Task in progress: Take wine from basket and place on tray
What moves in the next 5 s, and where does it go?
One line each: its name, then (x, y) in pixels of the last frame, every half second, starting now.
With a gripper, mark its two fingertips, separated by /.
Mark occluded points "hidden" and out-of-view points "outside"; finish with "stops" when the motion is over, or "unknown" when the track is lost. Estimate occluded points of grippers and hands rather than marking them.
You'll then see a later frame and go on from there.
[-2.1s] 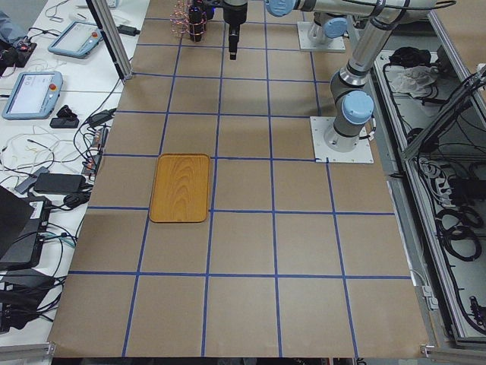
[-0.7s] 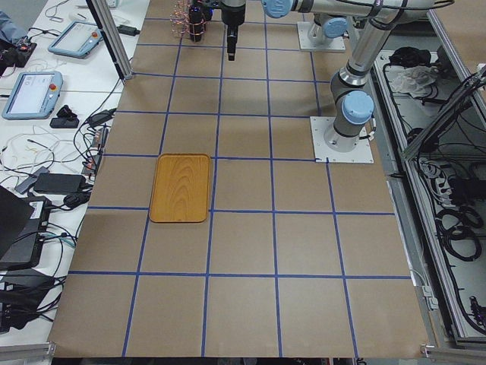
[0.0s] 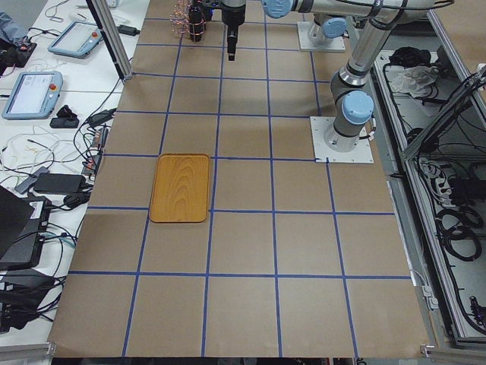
dark wine bottle: (202, 17) (202, 17) (202, 17) (202, 17) (202, 17) (202, 16) (203, 12) (205, 5) (206, 3) (211, 13) (215, 23)

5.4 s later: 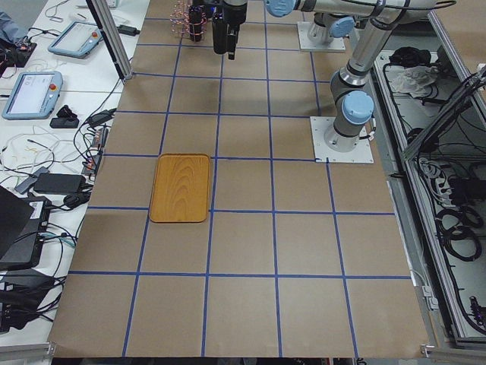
dark wine bottle: (219, 33) (230, 57) (235, 66) (238, 69) stops
robot's left gripper: (232, 59)/(235, 44) (231, 59)/(235, 44) (231, 59)/(235, 44) (231, 59)/(235, 44) (232, 59)/(236, 44) (236, 60)/(236, 44) (238, 49)/(236, 34) (237, 47)/(235, 33) (235, 50)/(234, 37) (238, 52)/(237, 39) (238, 52)/(238, 39)
robot's right gripper: (221, 10)/(223, 6) (232, 35)/(233, 31) (237, 45)/(239, 41) (238, 49)/(240, 45) (236, 36)/(240, 26) (223, 13)/(227, 3) outside outside outside outside outside

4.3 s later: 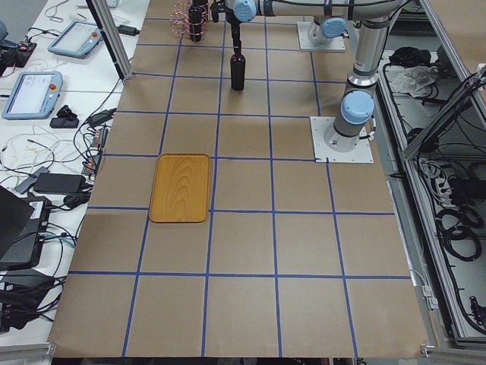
dark wine bottle: (238, 69) (238, 69) (238, 69) (238, 69) (238, 69) (233, 67) (224, 80) (215, 100) (205, 120) (195, 138) (184, 156)
robot's left gripper: (237, 51)/(236, 39) (238, 52)/(237, 39) (239, 54)/(239, 42) (239, 54)/(239, 46) (239, 53)/(239, 48) (236, 49)/(236, 44) (222, 54)/(223, 49) (211, 77)/(212, 71) (201, 114)/(202, 107) (184, 137)/(185, 130) (181, 144)/(183, 137)

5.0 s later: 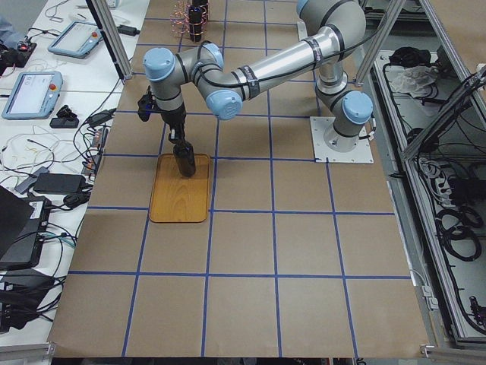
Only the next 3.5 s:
robot's left gripper: (181, 144)/(183, 137) (180, 146)/(182, 139) (180, 147)/(181, 140) (180, 150)/(183, 134) (187, 127)/(191, 110) (205, 79)/(208, 64) (222, 60)/(226, 45) (224, 55)/(228, 40)

